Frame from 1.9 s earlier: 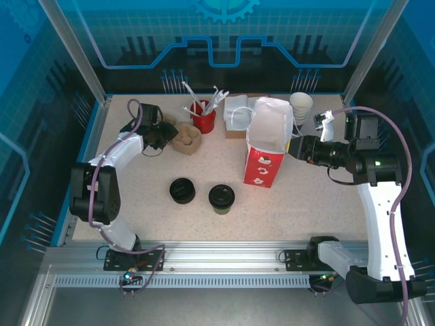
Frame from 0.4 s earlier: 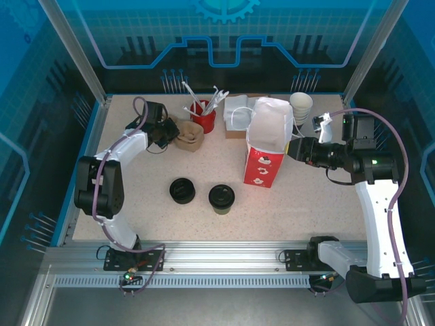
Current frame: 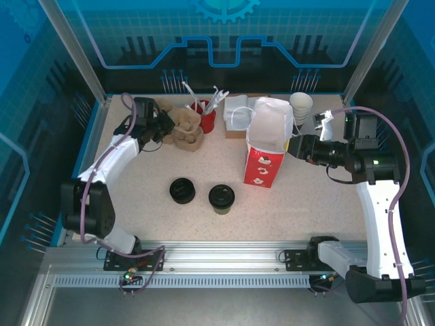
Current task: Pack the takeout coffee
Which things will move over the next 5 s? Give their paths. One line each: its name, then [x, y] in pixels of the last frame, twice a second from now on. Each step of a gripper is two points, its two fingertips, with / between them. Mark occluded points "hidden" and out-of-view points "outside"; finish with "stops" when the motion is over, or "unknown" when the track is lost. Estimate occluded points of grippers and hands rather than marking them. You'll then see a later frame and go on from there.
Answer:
brown pulp cup carrier: [174, 117] [166, 115] [192, 123] [218, 129] [230, 130] [243, 132] [255, 134] [259, 138] [257, 143] [257, 143] [256, 138]
robot's left gripper: [171, 125]/[172, 124] [151, 129]/[151, 128] [187, 138]/[188, 138] [207, 144]/[207, 144] [215, 141]/[215, 141] [216, 130]/[222, 137] [244, 120]/[251, 135] [254, 133]/[259, 154] [255, 134]/[259, 153] [257, 137]/[259, 150] [255, 131]/[258, 143]
robot's right gripper: [285, 146]/[291, 148] [282, 134]/[287, 136] [255, 136]/[258, 135] [246, 144]/[250, 141] [247, 146]/[248, 146] [263, 142]/[263, 142] [273, 150]/[273, 150] [273, 155]/[273, 155] [270, 159]/[270, 159] [271, 159]/[274, 158] [298, 143]/[307, 145]

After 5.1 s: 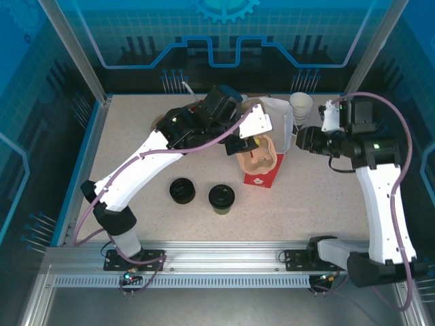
brown pulp cup carrier: [256, 137] [255, 134] [255, 133] [257, 137] [262, 149] [262, 154] [261, 155] [260, 158] [261, 161] [261, 165] [261, 168]
red paper bag with white handles: [267, 143] [267, 143] [267, 144] [269, 149] [268, 166] [266, 170] [265, 171] [265, 171] [264, 174] stops
robot's left gripper: [254, 130]/[257, 142] [253, 126]/[256, 138] [252, 125]/[256, 136] [256, 129]/[260, 140] [265, 140]/[268, 150] [264, 147]/[267, 156] [265, 151]/[268, 159] [261, 152]/[264, 160] [261, 156]/[263, 163] [260, 161]/[263, 168] [260, 165]/[263, 173]
robot's right gripper: [298, 139]/[308, 141] [288, 131]/[299, 134] [287, 134]/[290, 135] [290, 139]/[290, 139] [288, 153]/[288, 153] [285, 158]/[285, 158] [285, 159]/[285, 159] [286, 160]/[286, 160] [284, 163]/[284, 163] stops

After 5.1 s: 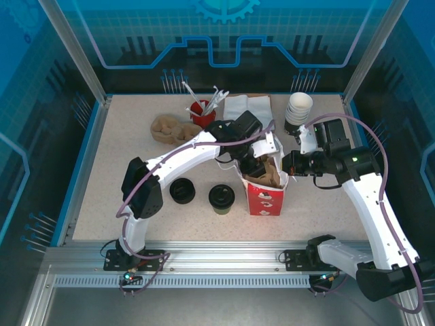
brown pulp cup carrier: [261, 168] [262, 170] [265, 174] [266, 175] [264, 175] [261, 175] [259, 176] [256, 176] [265, 173] [270, 171] [272, 174]
red paper bag with white handles: [263, 175] [264, 175] [266, 175] [267, 175] [268, 175] [269, 174] [268, 171] [268, 174] [270, 166] [274, 166] [275, 171]
robot's left gripper: [261, 166]/[263, 174] [262, 168]/[264, 177] [264, 169]/[266, 179] [265, 172]/[266, 181] [266, 165]/[268, 183] [269, 154]/[273, 174] [253, 140]/[262, 162] [237, 142]/[249, 164] [248, 142]/[259, 154] [273, 147]/[286, 153] [263, 164]/[275, 168]
robot's right gripper: [282, 165]/[282, 165] [284, 166]/[284, 166] [288, 167]/[288, 167] [291, 167]/[291, 167] [291, 167]/[291, 167] [291, 168]/[291, 168] [291, 171]/[291, 171] [291, 173]/[291, 173] [294, 169]/[294, 169] [298, 168]/[298, 168] [298, 169]/[299, 170]

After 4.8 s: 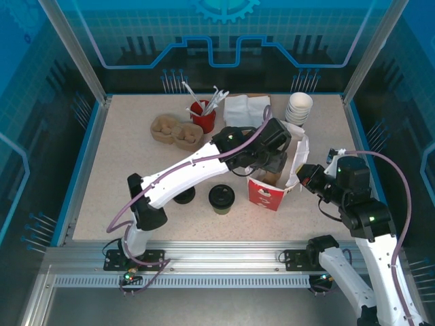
brown pulp cup carrier: [271, 173] [273, 177] [273, 176] [273, 175] [274, 174] [274, 173] [275, 173] [277, 171] [278, 170] [280, 169] [274, 177]
robot's left gripper: [266, 157]/[279, 162] [262, 169]/[273, 173] [264, 169]/[275, 173] [264, 170]/[275, 174] [262, 164]/[273, 167] [268, 167]/[278, 171] [268, 169]/[279, 172] [271, 173]/[283, 178] [270, 168]/[283, 173] [277, 168]/[288, 173] [276, 170]/[283, 172]
robot's right gripper: [299, 169]/[299, 169] [297, 167]/[303, 171] [311, 150]/[322, 159] [302, 151]/[306, 154] [303, 150]/[303, 150] [298, 153]/[298, 153] [298, 151]/[298, 151] [302, 152]/[302, 152] stops

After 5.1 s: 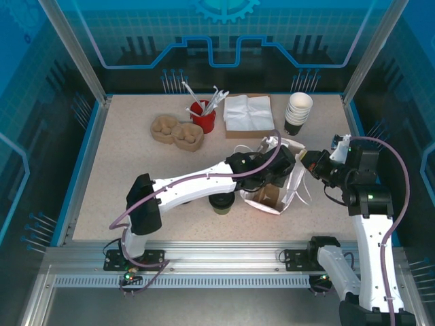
robot's left gripper: [274, 169]/[281, 171] [269, 178]/[275, 180] [269, 178]/[274, 180] [268, 179]/[272, 180] [270, 179]/[274, 180] [270, 174]/[276, 177] [264, 171]/[267, 172] [264, 169]/[265, 169] [261, 170]/[262, 170] [264, 171]/[265, 171] [261, 171]/[268, 173]
robot's right gripper: [302, 156]/[302, 156] [301, 156]/[301, 156] [298, 156]/[298, 156] [297, 155]/[297, 155] [297, 156]/[297, 156] [299, 157]/[299, 157] [297, 160]/[297, 160] [295, 160]/[295, 160] [292, 156]/[292, 156] stops

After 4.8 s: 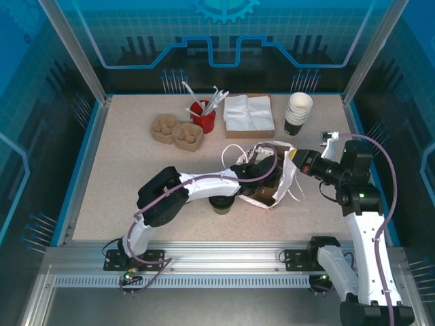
brown pulp cup carrier: [268, 177] [264, 177] [260, 177] [264, 176] [268, 175] [271, 173] [272, 173] [274, 173] [276, 170] [278, 167] [276, 171]
red paper bag with white handles: [266, 175] [266, 175] [262, 177] [265, 175] [269, 173] [270, 174] [271, 174] [272, 173] [276, 169] [280, 167] [276, 170]
robot's left gripper: [264, 171]/[267, 171] [260, 171]/[270, 174] [259, 175]/[272, 179] [268, 166]/[282, 170] [262, 164]/[273, 167] [267, 171]/[275, 175] [273, 164]/[280, 166] [272, 168]/[279, 170] [273, 168]/[281, 170] [274, 163]/[282, 165] [275, 165]/[280, 166]
robot's right gripper: [291, 154]/[291, 154] [294, 155]/[294, 155] [292, 155]/[292, 155] [295, 155]/[295, 155] [295, 154]/[295, 154] [293, 154]/[293, 154] [293, 153]/[293, 153] [297, 152]/[297, 152] stops

